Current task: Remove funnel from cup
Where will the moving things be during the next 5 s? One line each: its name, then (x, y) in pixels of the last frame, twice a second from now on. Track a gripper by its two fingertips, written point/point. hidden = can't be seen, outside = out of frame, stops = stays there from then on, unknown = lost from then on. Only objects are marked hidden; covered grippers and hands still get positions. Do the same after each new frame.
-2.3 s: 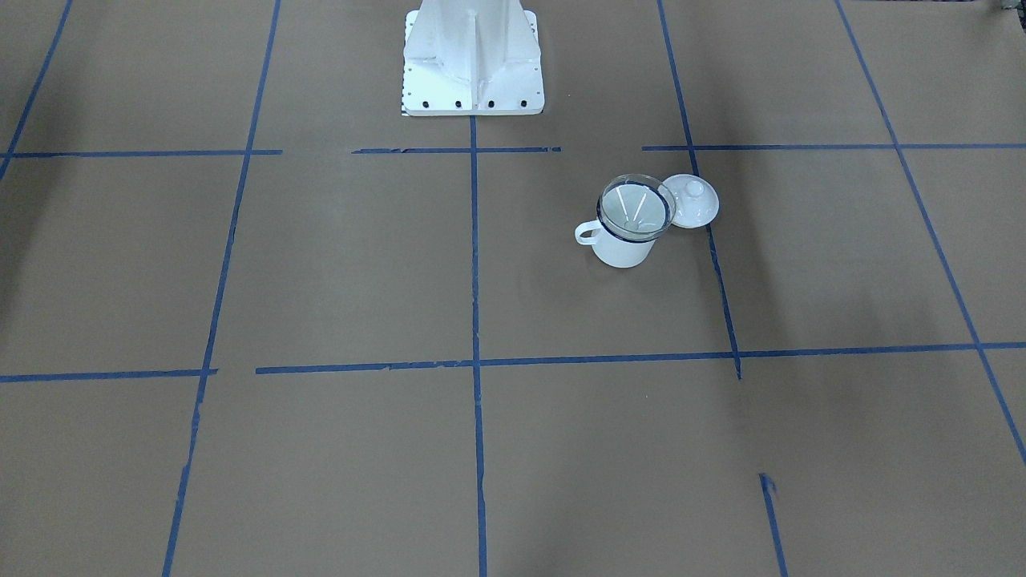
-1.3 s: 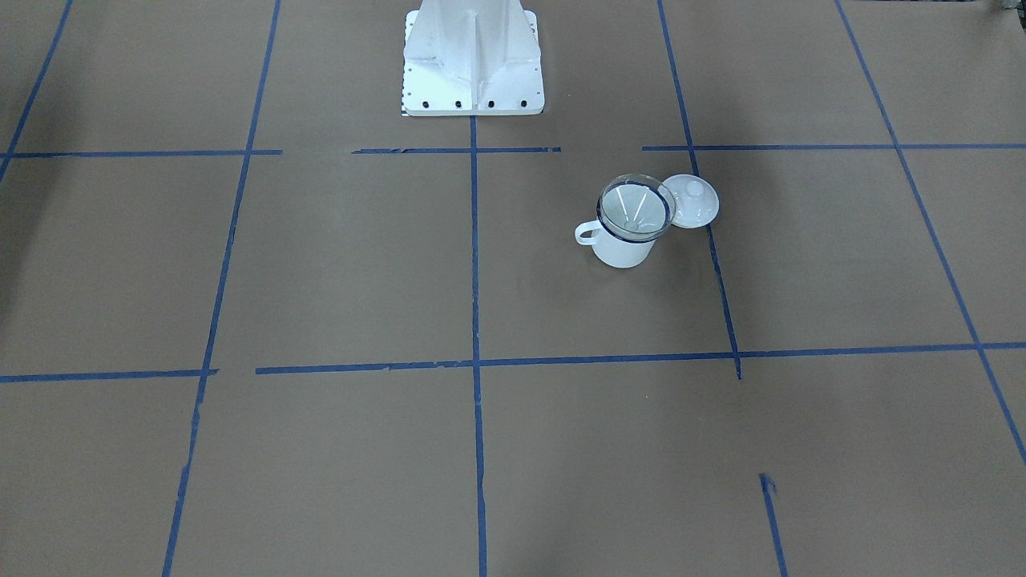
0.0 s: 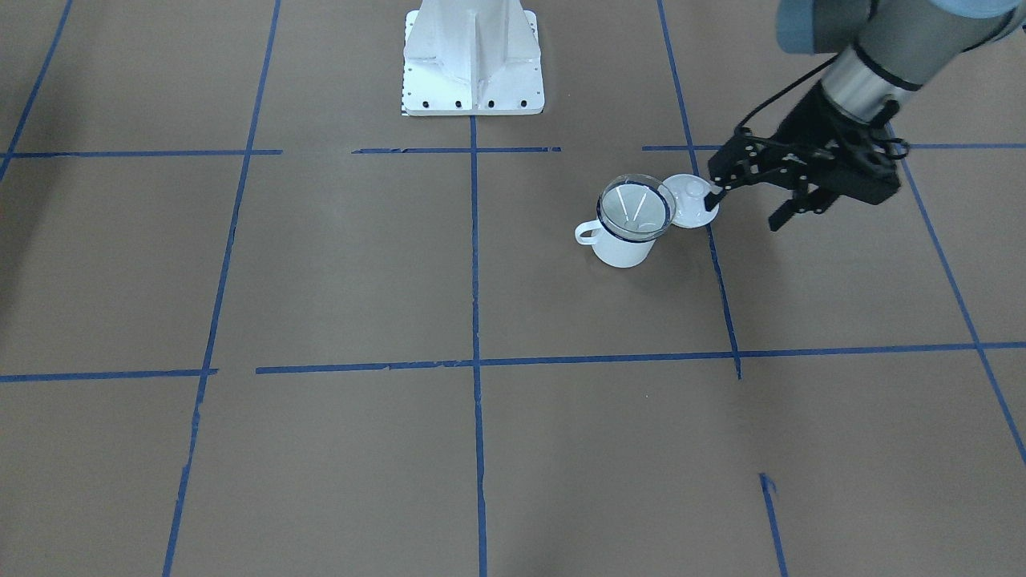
clear plastic funnel: (635, 212) (635, 212) (635, 212) (638, 202) (642, 189) (647, 176) (636, 262) (626, 392) (618, 428) (611, 441) (607, 446)
robot's left gripper: (768, 229)/(707, 210) (634, 202)/(574, 202) (619, 207)/(565, 212) (611, 211)/(584, 215) (603, 205)/(601, 206) (613, 172)/(610, 172) (597, 254)/(595, 254) (612, 392)/(611, 393) (609, 450)/(608, 451) (615, 444)/(599, 453) (635, 386)/(587, 394)

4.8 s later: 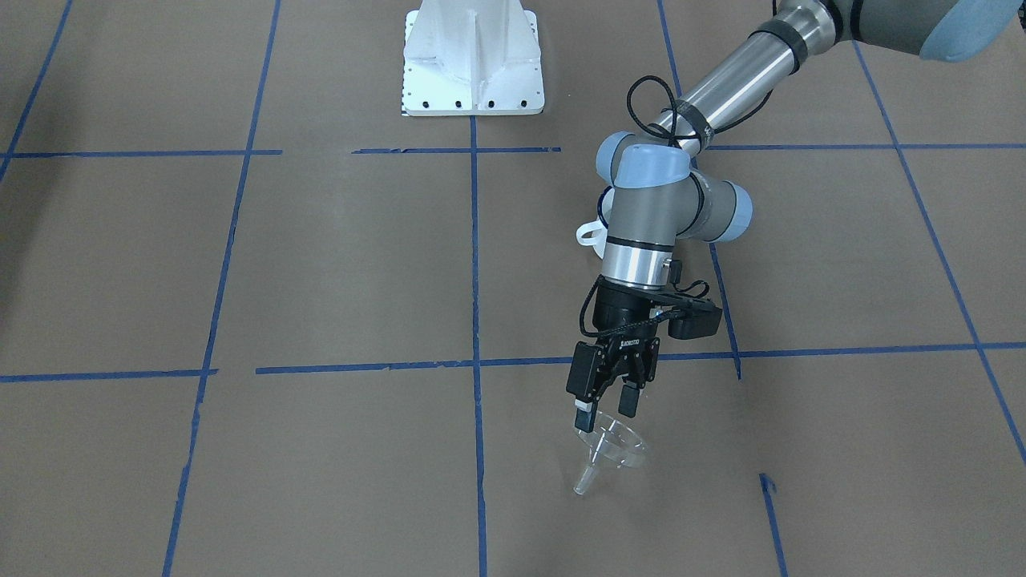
white round lid: hidden hidden (689, 200) (689, 200) (689, 200) (689, 200) (690, 201) (690, 201) (693, 199) (696, 185) (684, 165)
robot's left gripper: (623, 423)/(587, 436) (668, 324)/(610, 327) (771, 221)/(705, 216) (772, 191)/(713, 181) (739, 199)/(687, 189) (723, 193)/(677, 184) (713, 194)/(680, 189) (707, 196)/(683, 191) (705, 195)/(686, 191) (725, 170)/(704, 166) (689, 157)/(666, 154)

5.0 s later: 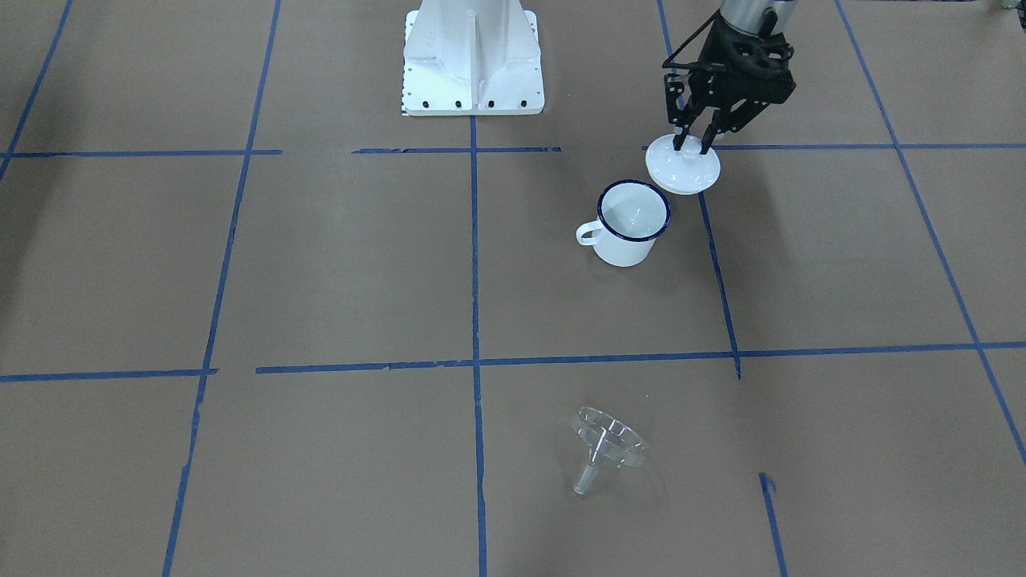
white round lid: (683, 163) (664, 181) (646, 199) (637, 209) stops
robot's left gripper: (684, 160)/(661, 157) (650, 185)/(627, 183) (648, 202)/(626, 200) (649, 201)/(627, 199) (658, 198)/(636, 197) (658, 196)/(636, 195) (655, 196)/(633, 194) (653, 196)/(631, 194) (651, 196)/(629, 195) (661, 195)/(619, 191) (707, 193)/(647, 181)

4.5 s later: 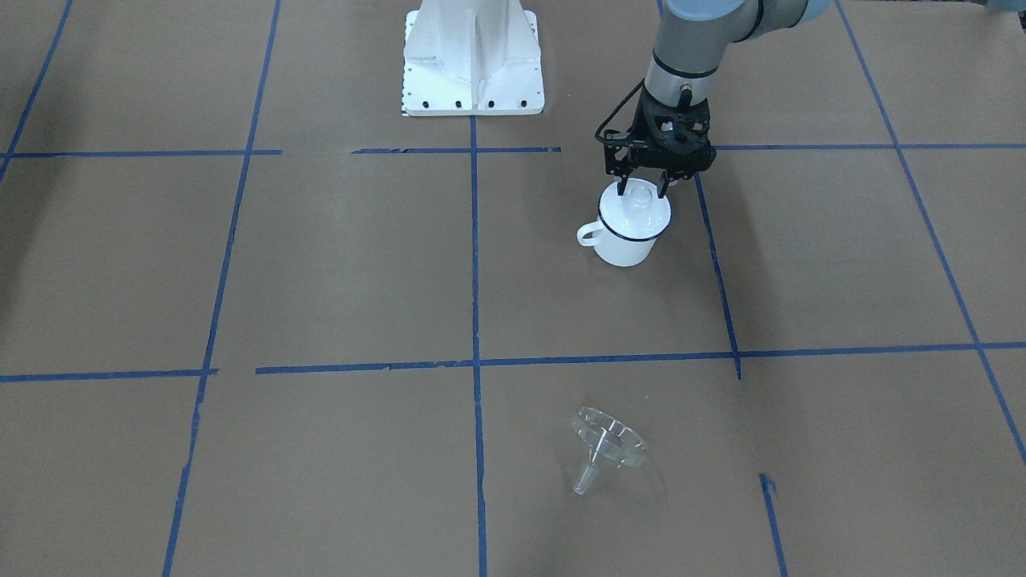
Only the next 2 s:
robot's left gripper: (660, 196)/(620, 192) (701, 192)/(641, 180) (879, 211)/(812, 200) outside/(967, 200) outside

